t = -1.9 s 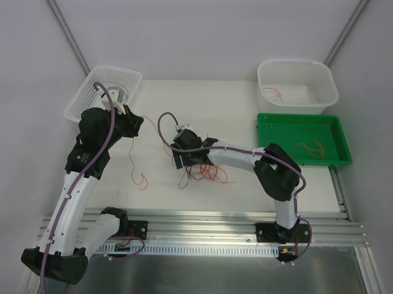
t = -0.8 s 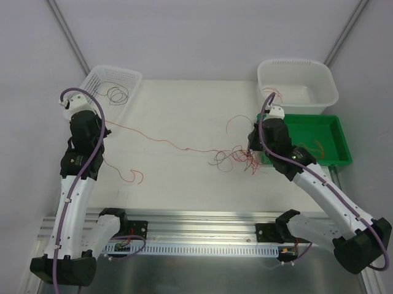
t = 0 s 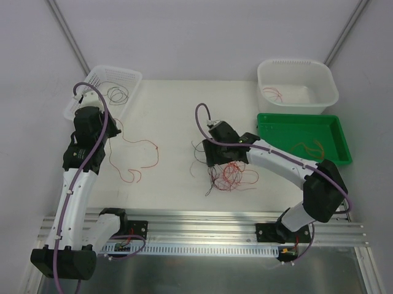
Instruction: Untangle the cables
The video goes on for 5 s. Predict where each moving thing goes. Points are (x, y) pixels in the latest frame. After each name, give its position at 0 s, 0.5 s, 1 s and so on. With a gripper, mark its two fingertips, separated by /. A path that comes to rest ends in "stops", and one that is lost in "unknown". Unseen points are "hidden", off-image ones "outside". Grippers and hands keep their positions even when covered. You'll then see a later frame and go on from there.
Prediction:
orange cable: (131, 154) (137, 154) (148, 157) (154, 167) (154, 181) (154, 182) (158, 180) (184, 164) (211, 148) (226, 148) (238, 149)
robot's left gripper: (113, 120)/(114, 120) (127, 122)/(128, 122) (170, 144)/(170, 144) (166, 170)/(183, 167) (123, 144)/(144, 137) (110, 152)/(132, 144) (111, 152)/(132, 144) (110, 152)/(132, 144) (110, 152)/(132, 144) (112, 152)/(134, 144) (115, 151)/(136, 143)
robot's right gripper: (208, 163)/(221, 159) (177, 150)/(189, 146) (189, 159)/(201, 155) (191, 160)/(204, 154) (169, 161)/(181, 153) (163, 170)/(169, 160) (166, 165)/(166, 165) (169, 140)/(169, 140) (285, 69)/(285, 69) (305, 123)/(305, 123) (269, 131)/(285, 132)

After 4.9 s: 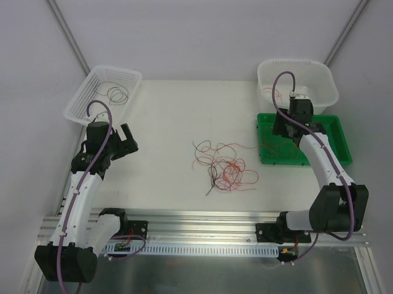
orange cable: (238, 149) (238, 149) (238, 149) (237, 147) (244, 136) (266, 123) (284, 126) (287, 134) stops
red cable bundle: (232, 175) (232, 175) (232, 175) (232, 175) (232, 175) (232, 175) (232, 175) (232, 175) (232, 175) (232, 175) (215, 177)
short black cable: (212, 175) (212, 175) (212, 175) (212, 175) (212, 175) (212, 175) (212, 175) (212, 175) (212, 175) (212, 175) (201, 177)
robot's left gripper: (114, 151)/(136, 143) (116, 151)/(137, 144) (117, 151)/(138, 144) (118, 151)/(139, 144) (118, 151)/(139, 144) (118, 151)/(139, 144) (118, 151)/(139, 144) (119, 151)/(140, 144) (122, 151)/(142, 145) (132, 153)/(151, 148) (154, 163)/(173, 162)
robot's right gripper: (276, 130)/(292, 133) (239, 142)/(251, 137) (236, 147)/(243, 143) (240, 148)/(240, 148) (245, 121)/(245, 121) (281, 97)/(281, 97) (321, 106)/(321, 106) (321, 130)/(322, 131) (287, 121)/(305, 129) (226, 164)/(243, 161) (218, 173)/(218, 173)

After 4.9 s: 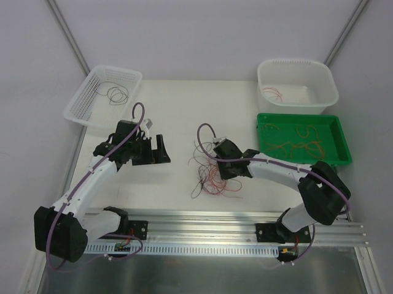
red cable bundle: (216, 178) (210, 172) (212, 173) (203, 166) (182, 153) (179, 156) (177, 158) (182, 159) (202, 160) (229, 161) (221, 171)
short black cable: (201, 178) (198, 174) (197, 171) (185, 155) (160, 155) (159, 161) (158, 164) (158, 160) (154, 155) (145, 159) (145, 158)
long black cable: (205, 159) (203, 158) (202, 158) (191, 152) (166, 148) (165, 151) (164, 153) (165, 150) (165, 152) (158, 169) (154, 174)
robot's left gripper: (151, 161)/(170, 160) (171, 170)/(189, 170) (191, 171)/(205, 173) (185, 141)/(185, 141) (169, 138)/(169, 138) (165, 141)/(165, 141) (162, 143)/(163, 143) (154, 141)/(154, 141) (131, 136)/(131, 136) (132, 149)/(133, 149) (130, 143)/(140, 143)
robot's right gripper: (223, 175)/(223, 175) (213, 161)/(213, 161) (212, 162)/(212, 162) (219, 163)/(229, 159) (203, 171)/(215, 165) (184, 176)/(194, 169) (181, 176)/(187, 172) (196, 178)/(196, 178) (239, 155)/(239, 155) (269, 119)/(269, 119) (225, 143)/(225, 143)

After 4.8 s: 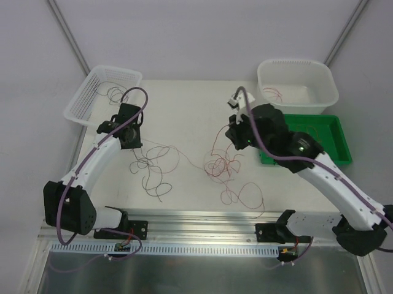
red cable bundle: (223, 171) (215, 171) (215, 171) (215, 171) (215, 171) (214, 171) (212, 169) (211, 170) stops
short black cable: (144, 159) (146, 157) (146, 157) (146, 157) (146, 157) (151, 153) (171, 133) (172, 147) (171, 148) (167, 144) (165, 134)
long black cable: (155, 173) (153, 174) (153, 174) (153, 174) (153, 174) (156, 169) (172, 140) (171, 153) (172, 160) (168, 164) (164, 178)
robot's left gripper: (132, 146)/(136, 145) (130, 145)/(151, 144) (146, 172)/(166, 171) (156, 171)/(161, 172) (154, 168)/(164, 169) (161, 174)/(161, 174) (166, 103)/(167, 103) (179, 138)/(180, 138) (175, 134)/(176, 134) (171, 133)/(171, 133) (164, 126)/(164, 126)
robot's right gripper: (227, 132)/(227, 132) (224, 155)/(232, 153) (215, 170)/(234, 162) (224, 178)/(242, 168) (227, 178)/(245, 168) (228, 179)/(247, 169) (233, 179)/(252, 169) (230, 179)/(249, 169) (195, 171)/(210, 162) (174, 165)/(188, 159) (176, 161)/(190, 158)

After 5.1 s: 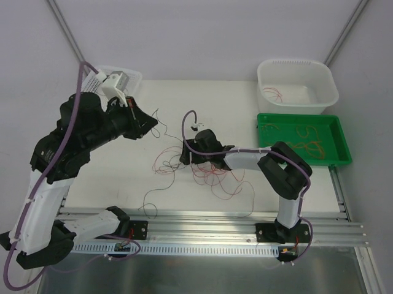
red cable bundle: (209, 172) (216, 174) (225, 176) stops
short black cable: (165, 132) (154, 124) (155, 123) (162, 142) (164, 150) (166, 157) (166, 157) (165, 157) (155, 103) (117, 104) (102, 110)
long black cable: (163, 183) (175, 184) (181, 183) stops
robot's left gripper: (156, 120)/(157, 120) (117, 98)/(117, 98) (103, 85)/(103, 85) (154, 138)/(154, 138) (161, 141)/(164, 140) (167, 153)/(182, 154) (169, 158)/(181, 163) (174, 161)/(175, 161) (156, 101)/(157, 101) (114, 83)/(115, 83) (108, 100)/(127, 91)
robot's right gripper: (180, 159)/(193, 157) (200, 157)/(209, 156) (213, 162)/(219, 162) (210, 147)/(210, 147) (203, 156)/(212, 153) (214, 167)/(230, 160) (227, 173)/(245, 165) (234, 176)/(254, 167) (240, 178)/(259, 169) stops

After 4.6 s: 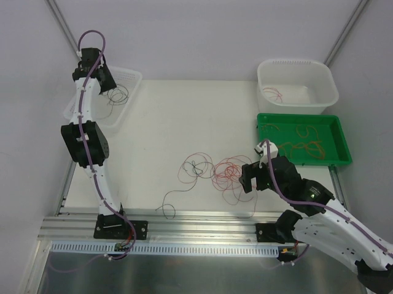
short black cable: (106, 105) (101, 111) stops
long black cable: (184, 183) (184, 183) (184, 183) (184, 183) (184, 181) (189, 167) (182, 141) (147, 112) (123, 101) (115, 101) (111, 102)
robot's left gripper: (103, 92)/(113, 88) (122, 108)/(142, 101) (173, 163)/(194, 169) (189, 169)/(203, 172) (198, 171)/(199, 171) (200, 149)/(200, 149) (190, 135)/(190, 135) (151, 86)/(151, 86) (108, 58)/(109, 58) (105, 84)/(124, 76) (159, 126)/(180, 127)
robot's right gripper: (240, 179)/(260, 170) (240, 179)/(260, 171) (236, 183)/(255, 176) (237, 182)/(255, 176) (233, 183)/(252, 176) (219, 181)/(237, 176) (206, 171)/(221, 166) (212, 176)/(228, 169) (232, 182)/(250, 173) (234, 184)/(254, 175) (234, 176)/(249, 172)

